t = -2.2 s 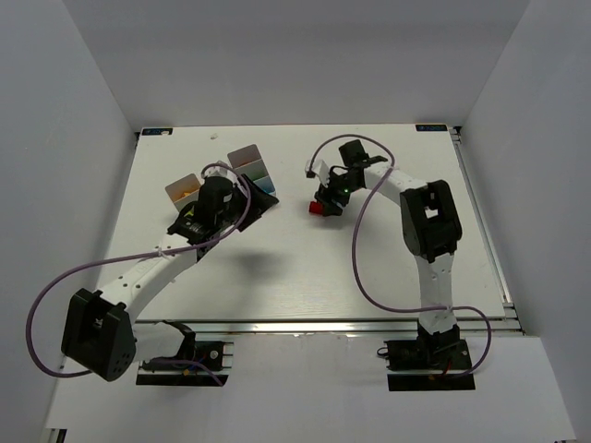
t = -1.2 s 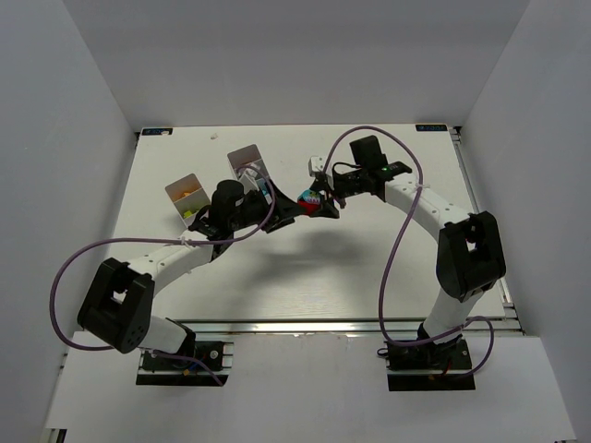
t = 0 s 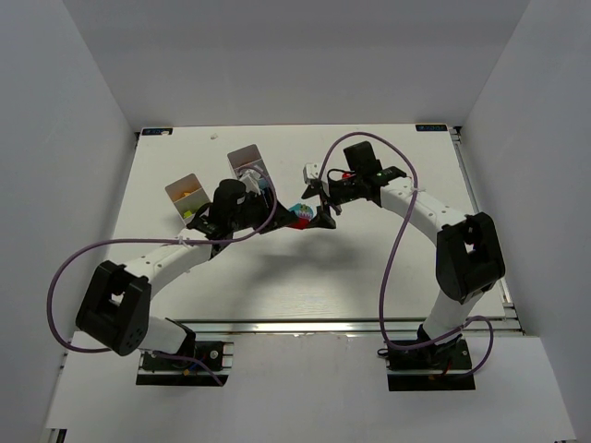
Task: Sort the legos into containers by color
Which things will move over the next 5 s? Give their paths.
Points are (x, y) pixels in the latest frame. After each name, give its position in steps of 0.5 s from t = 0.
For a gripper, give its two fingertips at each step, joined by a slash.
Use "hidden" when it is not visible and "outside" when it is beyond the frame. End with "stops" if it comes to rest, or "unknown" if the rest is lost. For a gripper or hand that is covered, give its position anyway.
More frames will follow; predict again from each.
teal rounded lego piece: (301, 212) (285, 221) (284, 236) (284, 234) (284, 230) (284, 210) (264, 191) (257, 187) stops
red rectangular lego brick: (297, 222) (279, 232) (276, 244) (277, 243) (274, 243) (257, 244) (231, 231) hidden hidden hidden hidden
robot's left gripper: (290, 222)/(298, 219) (270, 228)/(279, 233) (270, 239)/(277, 248) (272, 238)/(279, 248) (272, 236)/(279, 246) (255, 235)/(265, 242) (222, 232)/(235, 232) (208, 222)/(220, 217) (205, 224)/(216, 219) stops
robot's right gripper: (305, 225)/(302, 199) (304, 228)/(297, 202) (294, 240)/(282, 216) (288, 243)/(277, 222) (284, 240)/(278, 230) (281, 222)/(278, 212) (261, 193)/(263, 182) (254, 193)/(255, 183) (257, 185)/(258, 174) (258, 196)/(260, 177) (253, 197)/(256, 174)

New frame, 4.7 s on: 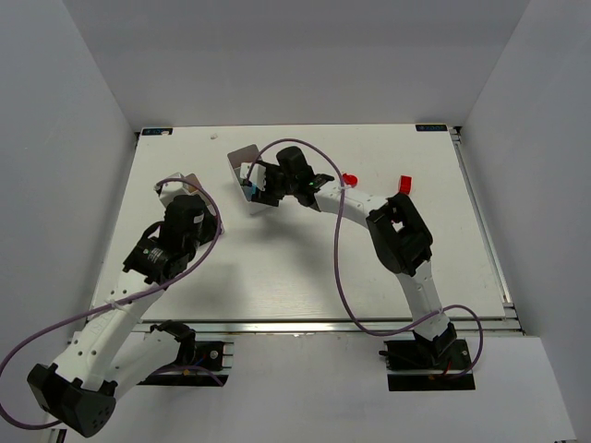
red curved lego brick: (404, 186) (404, 186) (404, 186) (404, 186) hidden (404, 186) (404, 186) (404, 186) (400, 187) (388, 181) (327, 188)
robot's left gripper: (204, 224)/(215, 219) (204, 224)/(215, 218) (195, 222)/(206, 216) (194, 217)/(205, 213) (190, 220)/(212, 210) (205, 196)/(208, 194) (206, 204)/(217, 196) (205, 206)/(217, 198) (204, 206)/(216, 198) (196, 200)/(207, 193) (179, 197)/(195, 186)
robot's right gripper: (257, 197)/(260, 177) (251, 192)/(255, 169) (285, 171)/(285, 171) (294, 182)/(297, 175) (300, 184)/(311, 162) (343, 162)/(363, 155) (394, 170)/(421, 174) (395, 182)/(416, 185) (399, 183)/(409, 184) (385, 178)/(395, 178) (299, 178)/(302, 169)

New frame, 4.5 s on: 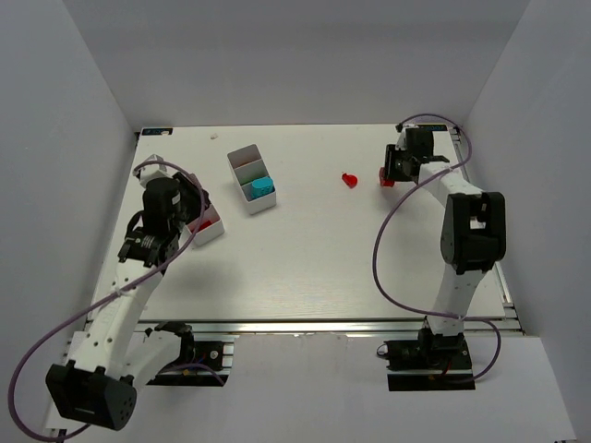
red curved lego brick: (386, 177) (323, 189) (259, 201) (205, 212) (196, 216) (199, 219) (201, 222) (205, 221) stops
robot's left gripper: (194, 199)/(205, 191) (178, 197)/(195, 185) (155, 200)/(183, 181) (149, 205)/(178, 186) (150, 204)/(181, 187) (150, 202)/(183, 187) (151, 201)/(184, 187) (152, 200)/(184, 186) (169, 197)/(200, 185) (181, 197)/(210, 184) (186, 194)/(213, 180)
robot's right gripper: (383, 176)/(392, 176) (293, 181)/(295, 172) (247, 200)/(244, 189) (206, 217)/(202, 206) (198, 218)/(195, 207) (203, 226)/(199, 216) (205, 230)/(199, 214) (210, 221)/(208, 192) (284, 159)/(294, 150) (326, 179)/(336, 174) (344, 179)/(354, 174)

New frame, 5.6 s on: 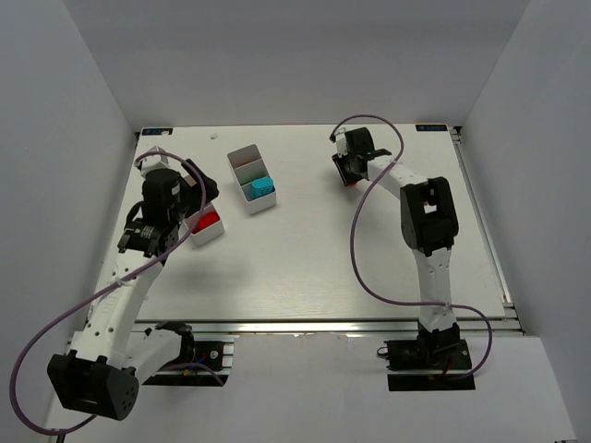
small red lego piece: (350, 180) (331, 182) (292, 191) (232, 207) (200, 218) (196, 224) stops
robot's left gripper: (187, 198)/(213, 182) (185, 199)/(209, 181) (178, 201)/(202, 182) (171, 197)/(196, 179) (171, 201)/(198, 184) (172, 202)/(200, 186) (172, 202)/(200, 188) (170, 198)/(199, 184) (179, 192)/(208, 180) (193, 185)/(219, 174) (196, 186)/(222, 175)
robot's right gripper: (345, 181)/(351, 178) (345, 181)/(346, 180) (289, 194)/(289, 191) (214, 211)/(213, 207) (193, 219)/(192, 215) (197, 225)/(196, 220) (194, 229)/(193, 215) (208, 219)/(213, 191) (284, 165)/(303, 150) (332, 162)/(356, 154) (343, 174)/(369, 167)

